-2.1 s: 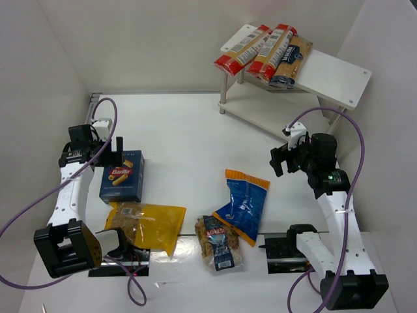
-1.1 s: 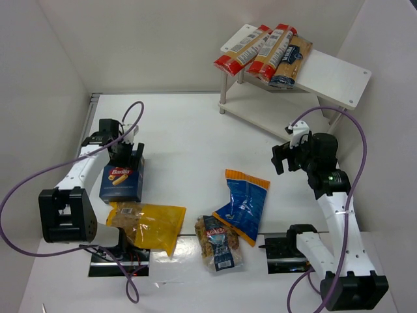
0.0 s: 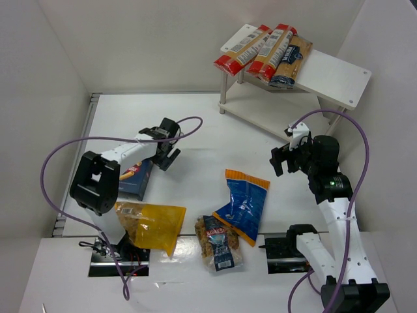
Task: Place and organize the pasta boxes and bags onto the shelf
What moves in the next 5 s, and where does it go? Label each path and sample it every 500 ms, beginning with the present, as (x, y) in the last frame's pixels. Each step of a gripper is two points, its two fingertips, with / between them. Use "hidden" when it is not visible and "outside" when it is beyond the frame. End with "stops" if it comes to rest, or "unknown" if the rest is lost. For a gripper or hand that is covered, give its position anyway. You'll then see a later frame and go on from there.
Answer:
blue Barilla pasta box: (130, 174) (134, 171) (134, 171) (143, 168) (171, 165) (174, 165) (175, 165) (177, 163) (181, 160) stops
robot's left gripper: (144, 155)/(161, 167) (119, 140)/(141, 145) (112, 163)/(131, 166) (132, 162)/(146, 166) (164, 153)/(176, 160) (152, 139)/(168, 146) (130, 171)/(145, 181) (135, 161)/(150, 169) (136, 142)/(153, 147) (139, 136)/(157, 140) (145, 138)/(163, 143)
robot's right gripper: (270, 160)/(291, 148) (270, 160)/(290, 149) (270, 160)/(291, 148) (270, 161)/(291, 149) (270, 160)/(291, 149) (270, 161)/(291, 150) (270, 161)/(291, 149) (270, 161)/(291, 149) (245, 170)/(260, 152) (207, 182)/(213, 160) (196, 179)/(202, 157)

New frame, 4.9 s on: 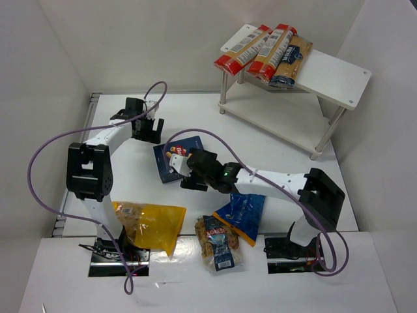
blue Barilla pasta box: (181, 160) (182, 160) (183, 161) (186, 158) (186, 155) (191, 165) (192, 166) (192, 166) (191, 163) (190, 158) (187, 154)
robot's left gripper: (142, 138)/(160, 142) (148, 137)/(166, 142) (152, 137)/(169, 142) (154, 136)/(171, 142) (154, 132)/(172, 139) (162, 145)/(178, 152) (163, 146)/(178, 153) (165, 146)/(179, 152) (165, 146)/(178, 152) (163, 146)/(176, 153) (160, 145)/(173, 152)
robot's right gripper: (197, 179)/(203, 157) (194, 179)/(198, 158) (190, 171)/(194, 155) (194, 166)/(198, 152) (186, 150)/(192, 136) (179, 139)/(187, 125) (201, 166)/(208, 146) (202, 177)/(206, 156) (201, 174)/(205, 154) (203, 163)/(208, 144) (199, 157)/(205, 138)

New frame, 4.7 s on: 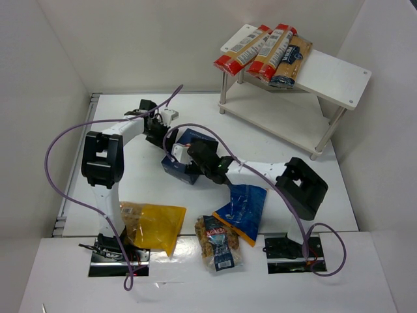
blue Barilla pasta box: (189, 156) (185, 152) (183, 152) (184, 153) (185, 153) (185, 153) (185, 153) (184, 154) (184, 153) (183, 150) (188, 137)
robot's left gripper: (162, 146)/(175, 152) (159, 145)/(171, 152) (163, 148)/(174, 155) (158, 153)/(170, 157) (139, 140)/(155, 146) (163, 140)/(179, 149) (173, 143)/(191, 152) (173, 151)/(190, 160) (174, 153)/(189, 160) (172, 154)/(186, 162) (179, 137)/(193, 145)
robot's right gripper: (202, 161)/(207, 142) (197, 154)/(203, 134) (171, 137)/(181, 117) (169, 142)/(179, 122) (198, 142)/(214, 121) (256, 149)/(278, 134) (267, 150)/(289, 139) (266, 151)/(289, 140) (267, 152)/(289, 141) (269, 152)/(292, 140) (284, 149)/(310, 141)

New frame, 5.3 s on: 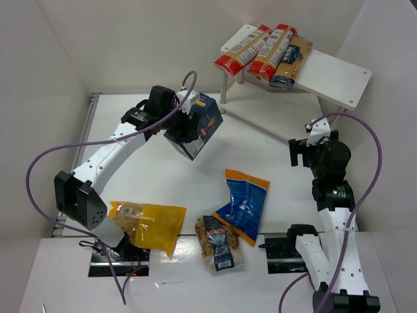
blue Barilla pasta box: (194, 126) (193, 132) (201, 132) (211, 131) (222, 128) (230, 115) (239, 107) (246, 106) (246, 108) (240, 100) (243, 102)
robot's left gripper: (184, 128)/(198, 137) (188, 129)/(202, 137) (187, 130)/(202, 136) (200, 136)/(213, 148) (211, 125)/(221, 139) (220, 114)/(227, 127) (230, 106)/(236, 119) (240, 102)/(246, 114) (240, 106)/(242, 118) (234, 98)/(236, 109) (237, 96)/(239, 109)
robot's right gripper: (294, 148)/(321, 143) (296, 149)/(322, 144) (296, 149)/(322, 144) (304, 149)/(331, 146) (304, 149)/(331, 146) (304, 149)/(330, 146) (303, 149)/(330, 146) (302, 150)/(329, 146) stops

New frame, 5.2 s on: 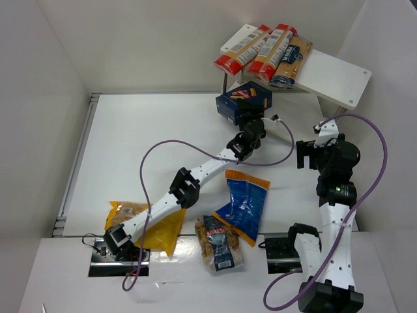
blue Barilla pasta box: (244, 103) (248, 102) (252, 102) (252, 99) (245, 96) (237, 95) stops
robot's left gripper: (239, 98)/(240, 112) (243, 97)/(244, 111) (244, 97)/(247, 110) (247, 93)/(250, 108) (246, 85)/(252, 101) (240, 78)/(250, 94) (244, 115)/(251, 135) (225, 143)/(235, 164) (158, 159)/(174, 173) (123, 158)/(143, 160) (122, 160)/(143, 161)
robot's right gripper: (300, 151)/(326, 147) (300, 152)/(326, 147) (300, 152)/(325, 147) (299, 152)/(325, 147) (299, 152)/(325, 147) (299, 152)/(324, 147) (298, 152)/(324, 147) (296, 153)/(321, 147) (288, 154)/(313, 146) (280, 157)/(303, 150) (286, 155)/(310, 149)

